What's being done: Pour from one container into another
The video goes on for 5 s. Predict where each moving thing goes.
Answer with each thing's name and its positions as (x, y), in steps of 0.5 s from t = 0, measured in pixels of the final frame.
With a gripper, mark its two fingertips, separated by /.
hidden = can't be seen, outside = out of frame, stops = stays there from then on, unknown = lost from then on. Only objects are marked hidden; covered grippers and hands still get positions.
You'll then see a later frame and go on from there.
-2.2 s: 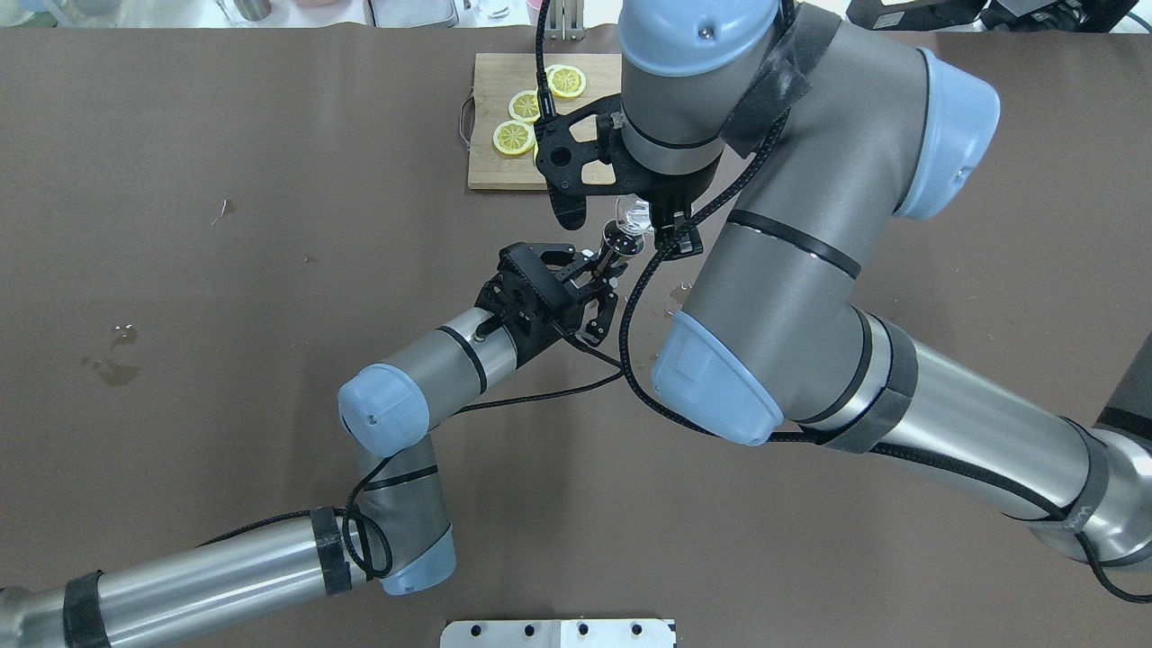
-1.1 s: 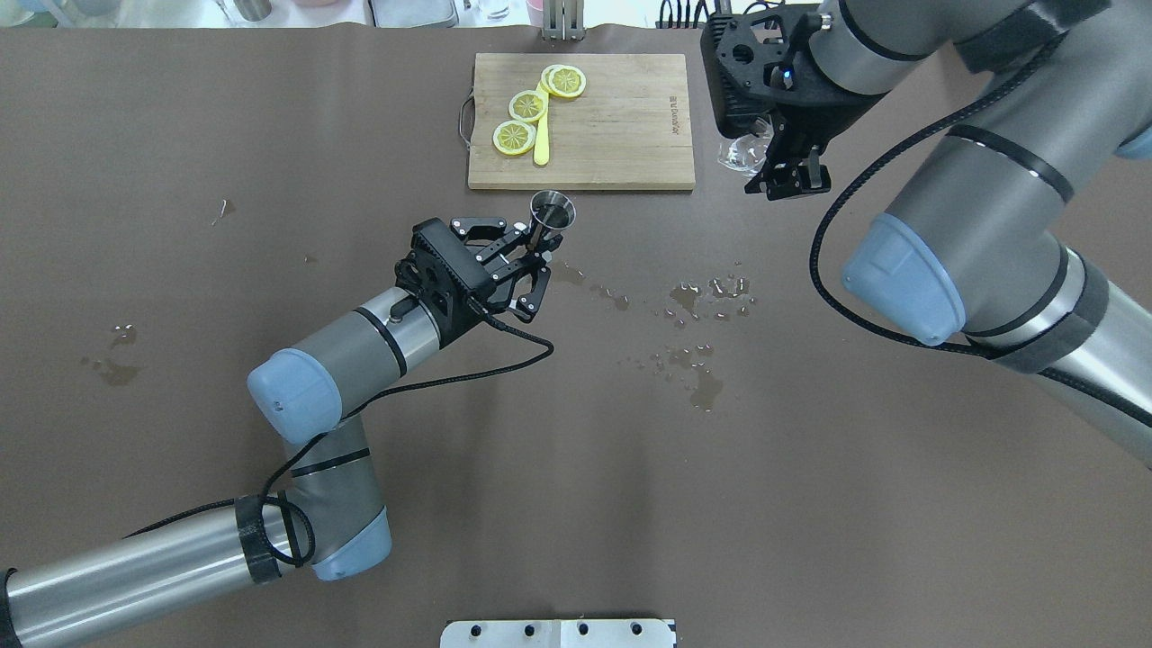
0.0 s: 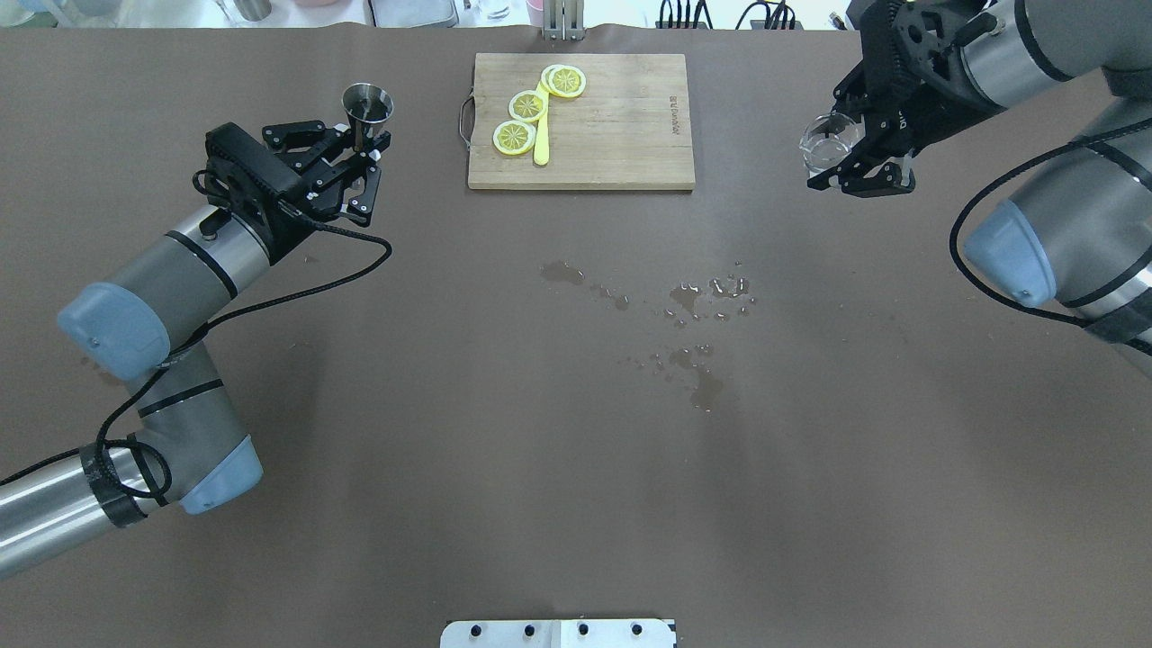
steel jigger: (369, 119) (348, 112) (297, 163) (247, 223) (208, 263) (189, 272) (186, 291) (192, 313) (199, 326) (209, 339) (212, 347)
small clear glass cup: (830, 144) (835, 149) (883, 193) (910, 221) (924, 239) (922, 255) (895, 273) (861, 280) (837, 283) (822, 284) (821, 282)
robot's left gripper: (376, 124)/(391, 136) (349, 122)/(365, 130) (311, 152)/(328, 157) (256, 234)/(273, 238) (222, 257)/(240, 258) (200, 266)/(217, 264) (193, 283)/(210, 281) (199, 303)/(215, 300) (208, 314)/(224, 312) (211, 320)/(229, 318) (192, 330)/(257, 326)
robot's right gripper: (811, 185)/(808, 145) (812, 190)/(814, 153) (852, 227)/(856, 192) (885, 257)/(889, 222) (893, 264)/(897, 231) (898, 276)/(902, 243) (869, 296)/(872, 265) (824, 297)/(826, 266) (805, 297)/(807, 267) stops

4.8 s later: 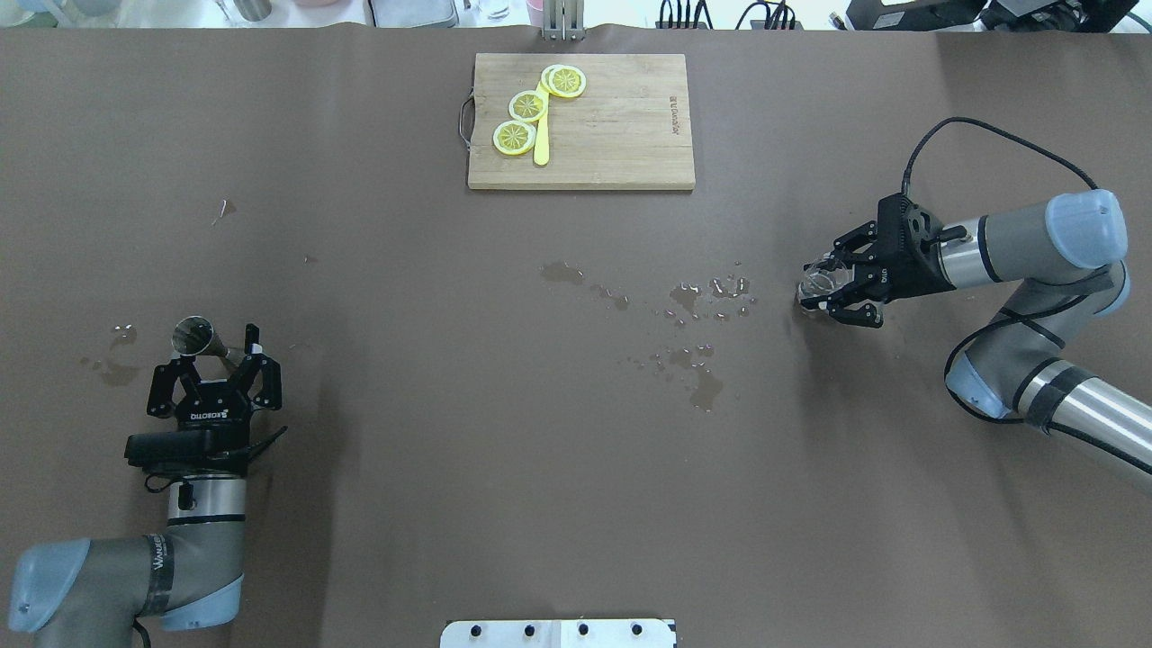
robot's left gripper: (197, 327)/(250, 324) (188, 335)/(261, 331) (172, 334)/(247, 331) (131, 328)/(210, 327) (98, 318)/(189, 317) (111, 310)/(213, 312) (152, 244)/(249, 276) (130, 180)/(209, 233) (44, 159)/(122, 200) outside/(11, 217) outside
robot's right gripper: (802, 302)/(805, 272) (808, 314)/(812, 258) (807, 314)/(812, 257) (808, 300)/(812, 241) (834, 263)/(838, 203) (855, 215)/(870, 160) (898, 198)/(930, 157) (994, 180)/(1046, 148) (1123, 218)/outside outside outside

